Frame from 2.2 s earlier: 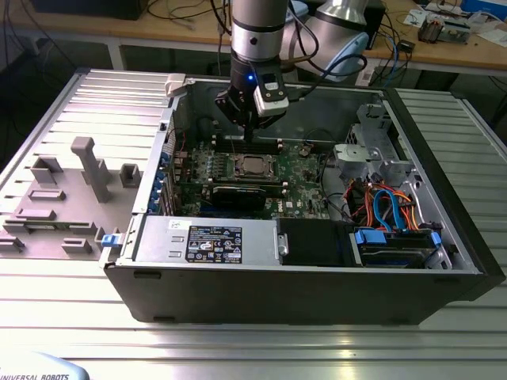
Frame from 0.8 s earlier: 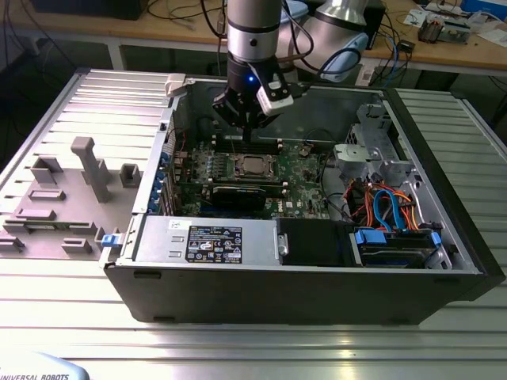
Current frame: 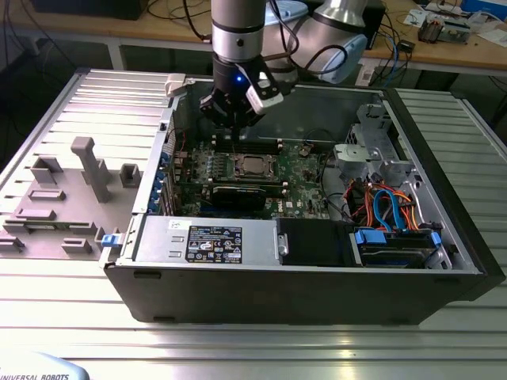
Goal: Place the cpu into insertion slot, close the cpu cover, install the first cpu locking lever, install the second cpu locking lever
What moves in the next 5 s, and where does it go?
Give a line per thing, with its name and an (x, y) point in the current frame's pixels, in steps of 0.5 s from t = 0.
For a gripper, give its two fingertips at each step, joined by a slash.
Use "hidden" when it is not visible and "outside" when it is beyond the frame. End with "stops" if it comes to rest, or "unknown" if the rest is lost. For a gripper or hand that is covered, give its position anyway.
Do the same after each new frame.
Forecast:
gripper: (237, 142)/(236, 142) (228, 142)/(227, 142) (223, 140)/(223, 140) (222, 139)/(222, 139) (223, 136)/(223, 136) (224, 136)/(224, 136) (225, 136)/(224, 136) (225, 136)/(225, 136) (225, 136)/(225, 136) (226, 136)/(226, 136) (231, 136)/(231, 136)

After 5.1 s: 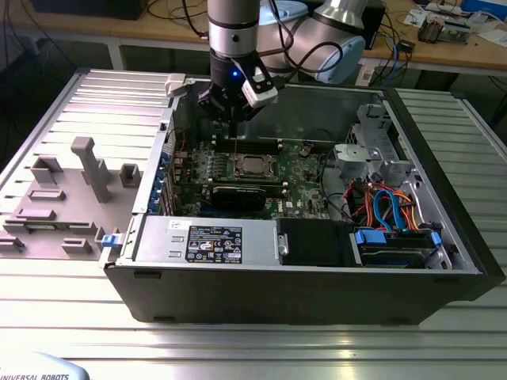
metal CPU locking lever: (236, 140) (247, 147) stops
gripper: (232, 136)/(232, 136) (236, 136)/(236, 136) (240, 136)/(239, 136) (241, 137)/(240, 137) (242, 140)/(242, 140) (245, 142)/(245, 142) (247, 144)/(246, 144) (249, 145)/(249, 145) (250, 144)/(250, 144) (253, 144)/(253, 144) (254, 145)/(254, 145)

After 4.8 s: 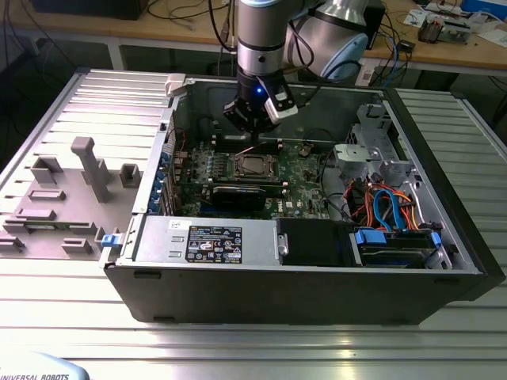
gripper: (254, 145)/(254, 145) (255, 145)/(255, 145) (256, 146)/(256, 146) (259, 147)/(259, 147) (260, 148)/(260, 148) (261, 151)/(260, 151) stops

